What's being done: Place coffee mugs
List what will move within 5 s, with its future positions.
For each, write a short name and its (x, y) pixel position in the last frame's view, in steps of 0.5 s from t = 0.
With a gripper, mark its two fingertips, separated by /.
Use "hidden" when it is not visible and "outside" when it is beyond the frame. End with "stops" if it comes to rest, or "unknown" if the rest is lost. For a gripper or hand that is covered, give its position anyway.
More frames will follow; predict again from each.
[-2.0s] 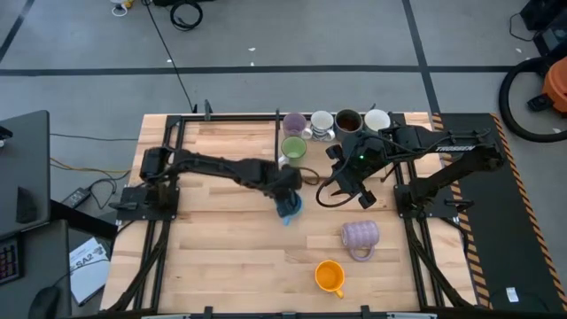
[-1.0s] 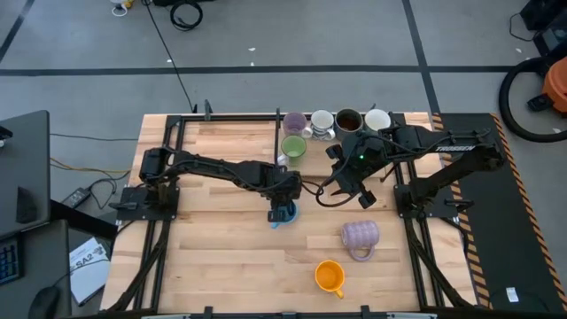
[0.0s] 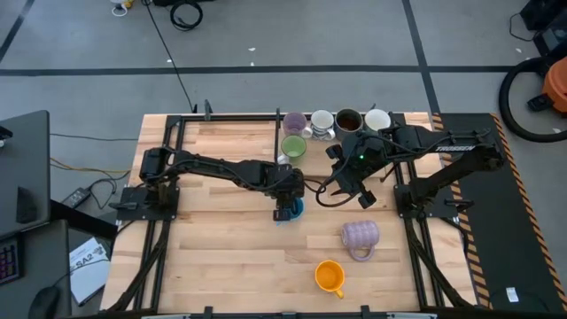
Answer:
blue mug: (291, 208) (291, 208) (291, 208) (291, 208) (291, 208) (291, 208) (291, 208) (297, 200) (306, 191) (315, 181) (318, 166)
robot's left gripper: (294, 194)/(294, 202) (297, 192)/(297, 200) (279, 194)/(278, 202) (257, 200)/(257, 208) (254, 205)/(255, 212) stops
robot's right gripper: (331, 196)/(326, 188) (331, 196)/(326, 188) (330, 196)/(325, 188) (316, 200)/(312, 193) (302, 216)/(299, 209) (300, 221)/(296, 214) (300, 221)/(297, 215) (297, 216)/(297, 216) (307, 211)/(307, 211) (324, 191)/(323, 190) (328, 172)/(327, 171)

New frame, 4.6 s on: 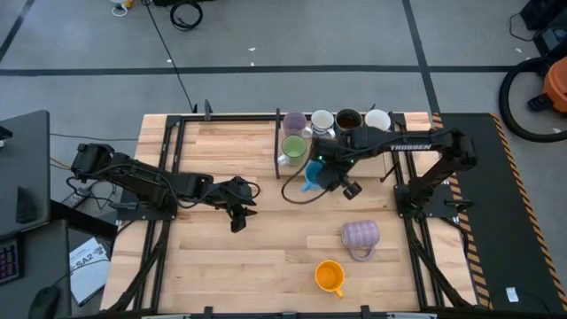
blue mug: (316, 175) (318, 164) (320, 154) stops
robot's right gripper: (326, 186)/(325, 186) (328, 169)/(327, 168) (327, 164)/(327, 164) (326, 164)/(325, 163) (326, 164)/(325, 162) (328, 166)/(324, 161) (328, 166)/(323, 160) (330, 160)/(326, 154) (340, 157)/(339, 149) (368, 189)/(370, 183) (383, 222)/(385, 217)

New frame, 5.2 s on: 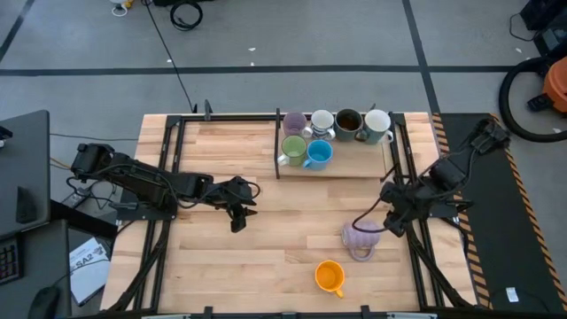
lavender ribbed mug: (361, 237) (361, 237) (361, 237) (360, 236) (354, 237) (346, 238) (341, 236) (340, 235) (332, 233) (329, 231) (329, 229)
robot's right gripper: (386, 227)/(389, 223) (383, 232)/(386, 228) (379, 235)/(383, 231) (375, 234)/(378, 230) (370, 230)/(373, 226) (355, 238)/(358, 236) (351, 233)/(352, 230) (351, 234)/(352, 230) (344, 238)/(345, 233) (337, 236)/(339, 231) (334, 238)/(334, 233)

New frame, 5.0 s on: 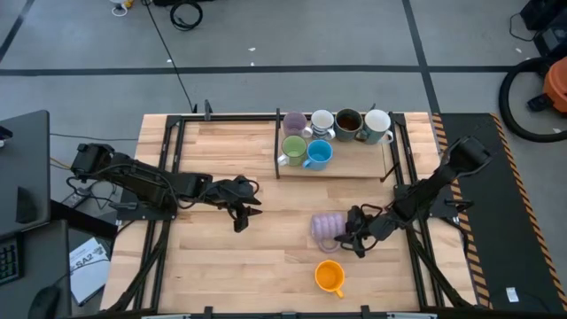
lavender ribbed mug: (329, 229) (328, 229) (325, 236) (329, 229) (340, 209) (352, 183) (358, 168) (358, 162) (355, 159) (352, 159) (349, 159)
robot's right gripper: (334, 238)/(334, 233) (331, 237)/(331, 236) (329, 241)/(329, 240) (330, 235)/(330, 234) (343, 217)/(343, 216) (355, 187)/(355, 186) (355, 175)/(356, 174) (353, 169)/(354, 168) (347, 165)/(348, 165) (342, 165)/(343, 164) (339, 164)/(342, 162)

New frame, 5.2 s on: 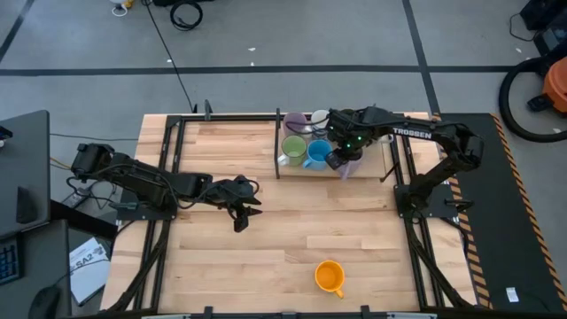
robot's right gripper: (338, 163)/(342, 161) (338, 160)/(343, 158) (336, 158)/(340, 155) (344, 148)/(348, 145) (351, 169)/(355, 165) (349, 178)/(353, 174) (348, 181)/(352, 176) (337, 176)/(341, 171) (335, 171)/(339, 166) (336, 181)/(339, 176) (326, 214)/(327, 208)

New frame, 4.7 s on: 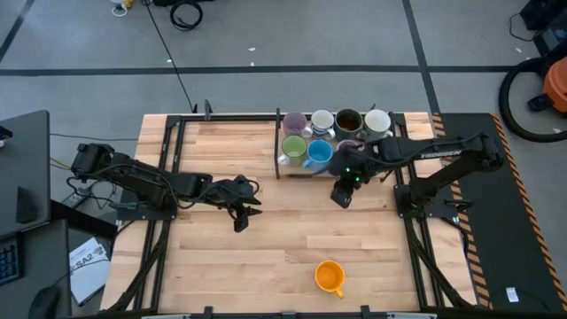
orange mug: (330, 276) (330, 276) (330, 276) (330, 276) (330, 276) (330, 276) (332, 271) (342, 242) (352, 213) (360, 207) (367, 206)
robot's right gripper: (333, 193)/(336, 188) (329, 228)/(329, 222) (332, 259)/(331, 252) (329, 268)/(328, 261) (327, 267)/(326, 260) (327, 267)/(325, 260) (326, 265)/(326, 261) (328, 254)/(328, 253) (352, 205)/(352, 204) (375, 191)/(376, 190) (377, 197)/(378, 196)

